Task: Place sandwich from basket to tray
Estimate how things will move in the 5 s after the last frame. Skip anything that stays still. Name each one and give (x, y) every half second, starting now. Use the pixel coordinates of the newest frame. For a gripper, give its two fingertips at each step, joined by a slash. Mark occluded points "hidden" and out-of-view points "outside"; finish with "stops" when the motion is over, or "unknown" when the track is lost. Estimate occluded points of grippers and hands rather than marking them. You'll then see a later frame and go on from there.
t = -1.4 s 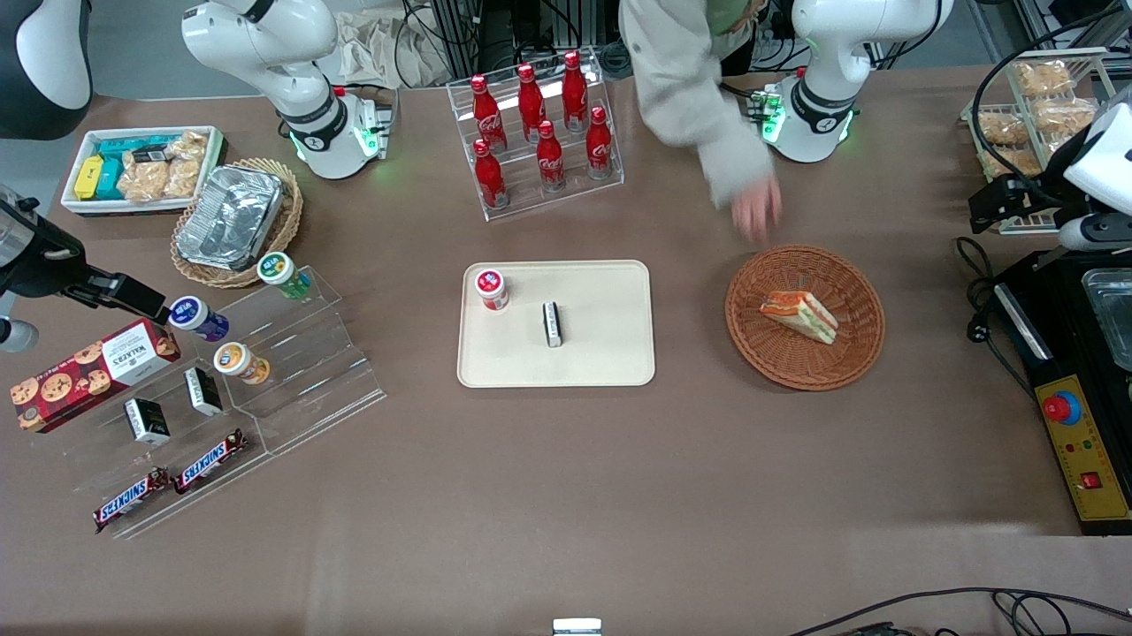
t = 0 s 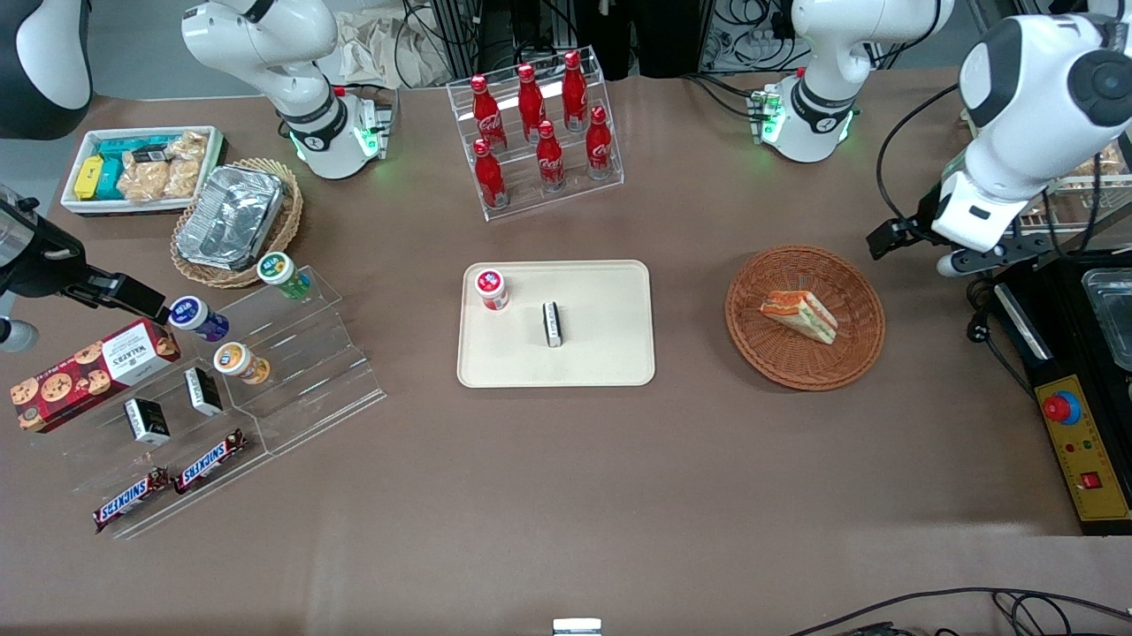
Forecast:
wrapped triangular sandwich: (800, 314) (800, 314) (800, 314) (800, 314) (800, 314) (818, 313) (828, 305) (815, 289) (802, 272) (767, 271) (692, 298)
gripper: (877, 255)/(930, 241) (846, 275)/(886, 247) (811, 320)/(839, 285) (794, 325)/(817, 293) (791, 319)/(806, 299) (809, 309)/(818, 298) (854, 294)/(863, 287) (880, 263)/(891, 256) (838, 259)/(849, 253) (760, 249)/(772, 245) (668, 279)/(679, 276)

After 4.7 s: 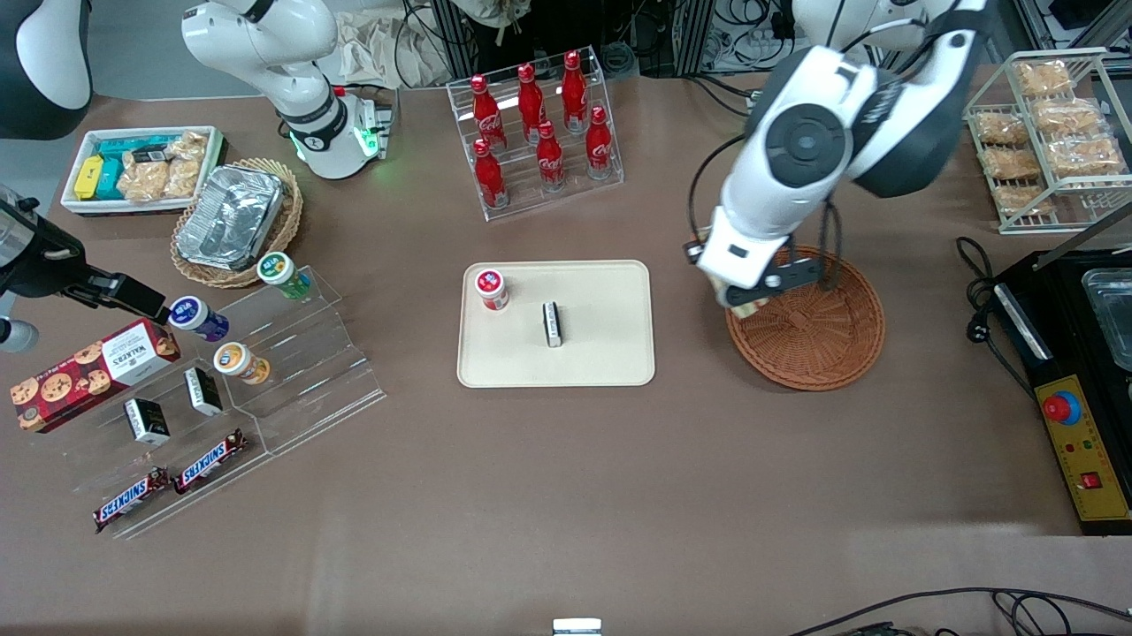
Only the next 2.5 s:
wrapped triangular sandwich: (732, 283) (659, 311) (626, 316) stops
gripper: (718, 260)/(729, 257) (640, 290)/(650, 288) (612, 298)/(621, 298) (617, 303)/(629, 303) (611, 310)/(654, 306) (696, 313)/(750, 309)

